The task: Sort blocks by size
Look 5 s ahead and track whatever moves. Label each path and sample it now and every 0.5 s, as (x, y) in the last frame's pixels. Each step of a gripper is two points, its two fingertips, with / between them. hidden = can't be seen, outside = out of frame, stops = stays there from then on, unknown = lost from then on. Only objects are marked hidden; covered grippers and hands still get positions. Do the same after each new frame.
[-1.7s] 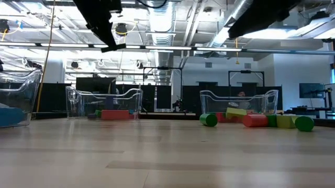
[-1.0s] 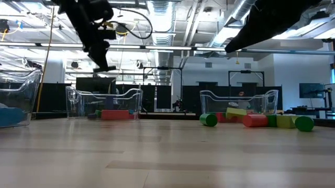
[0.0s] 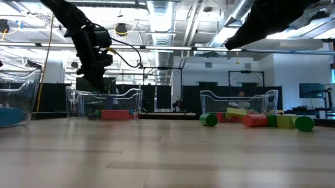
dark green flat block: (98, 91) (98, 97) (97, 104) (96, 110) (95, 114) stops
robot's left gripper: (99, 90)/(101, 90) (98, 90)/(101, 89) (98, 90)/(101, 90) (97, 90)/(101, 90) (105, 77)/(109, 76) (120, 44)/(120, 39) (130, 33)/(125, 26) (130, 35)/(123, 28) (130, 34)/(122, 27) stops
robot's right gripper: (226, 47)/(227, 48) (226, 45)/(227, 47) (226, 45)/(227, 47) (226, 45)/(227, 47) (226, 46)/(227, 47) (226, 47)/(228, 47) (232, 66)/(238, 64) (263, 85)/(268, 83) (273, 87)/(281, 83) (261, 94)/(259, 90) (257, 105)/(251, 101)

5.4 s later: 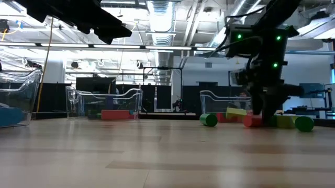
red cylinder block: (255, 121) (254, 120) (251, 115) (247, 110) (244, 105) (204, 55) (169, 17) (157, 13) (148, 5) stops
robot's left gripper: (129, 33)/(121, 25) (129, 33)/(121, 25) (129, 33)/(121, 25) (129, 33)/(121, 25) (126, 39)/(118, 31) (131, 28)/(123, 20) (136, 28)/(132, 21) (135, 11)/(127, 3) (151, 4)/outside outside outside
robot's right gripper: (267, 122)/(257, 116) (266, 128)/(260, 124) (265, 126)/(259, 122) (270, 127)/(263, 123) (257, 116)/(250, 113) (187, 47)/(184, 51) (170, 25)/(169, 32) (145, 18)/(147, 25) (142, 10)/(144, 18) stops

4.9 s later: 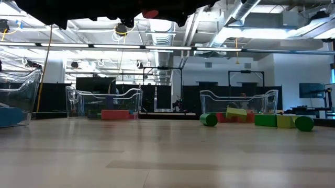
red cylinder block: (149, 5) (123, 10) (68, 24) (16, 46) (2, 54) hidden hidden hidden hidden hidden hidden
robot's left gripper: outside (141, 0)/outside (84, 31)/(75, 25) (22, 52)/(7, 42) outside outside outside outside outside outside (84, 0)/outside
robot's right gripper: (142, 10)/(143, 18) (146, 19)/(148, 30) (158, 39)/(159, 48) (168, 49)/(167, 56) (183, 58)/(181, 66) (211, 66)/(202, 73) (216, 71)/(208, 76) (221, 74)/(212, 78) (233, 74)/(225, 76) (256, 61)/(252, 58) (273, 56)/(270, 52)

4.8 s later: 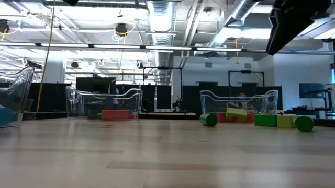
robot's left gripper: outside (93, 24)/(68, 11) (125, 35)/(106, 29) (147, 65)/(132, 63) (152, 65)/(138, 63) (152, 65)/(138, 63) (152, 65)/(138, 63) (153, 65)/(138, 63) (153, 65)/(138, 63) (152, 66)/(137, 64) (154, 63)/(140, 61)
robot's right gripper: (269, 55)/(266, 52) (278, 64)/(275, 59) (313, 64)/(301, 65) outside outside outside outside outside outside outside outside

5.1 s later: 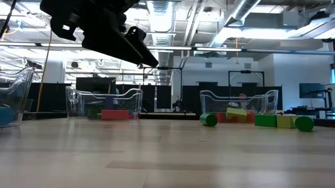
red arch block: hidden hidden hidden hidden hidden hidden hidden hidden (187, 23) (181, 21) (176, 18)
robot's left gripper: (155, 63)/(141, 62) (155, 63)/(142, 61) (155, 63)/(141, 60) (155, 63)/(141, 61) (155, 62)/(140, 61) (162, 52)/(148, 51) (175, 26)/(163, 22) (176, 20)/(161, 28) (177, 15)/(160, 28) (178, 8)/(163, 24) (174, 10)/(165, 19)
robot's right gripper: outside outside outside outside outside outside (283, 75)/(270, 81) (212, 42)/(209, 55) (193, 29)/(191, 46) (181, 17)/(179, 37) (182, 17)/(180, 37)

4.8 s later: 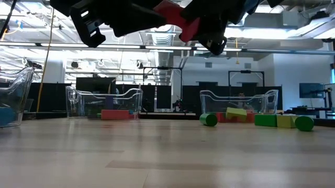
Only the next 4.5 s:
red arch block: (177, 19) (175, 18) (183, 19) (186, 6) (183, 1) (182, 0) (181, 0) (184, 5) (194, 17) (204, 29)
robot's left gripper: (175, 10)/(165, 21) (173, 9)/(164, 17) (179, 9)/(173, 15) (187, 6)/(185, 4) outside outside outside outside outside (170, 3)/outside
robot's right gripper: (182, 18)/(180, 37) (185, 12)/(181, 36) (217, 36)/(211, 53) (226, 25)/(225, 29) (200, 6)/(204, 8) outside/(194, 1) outside outside outside (201, 19)/(204, 19)

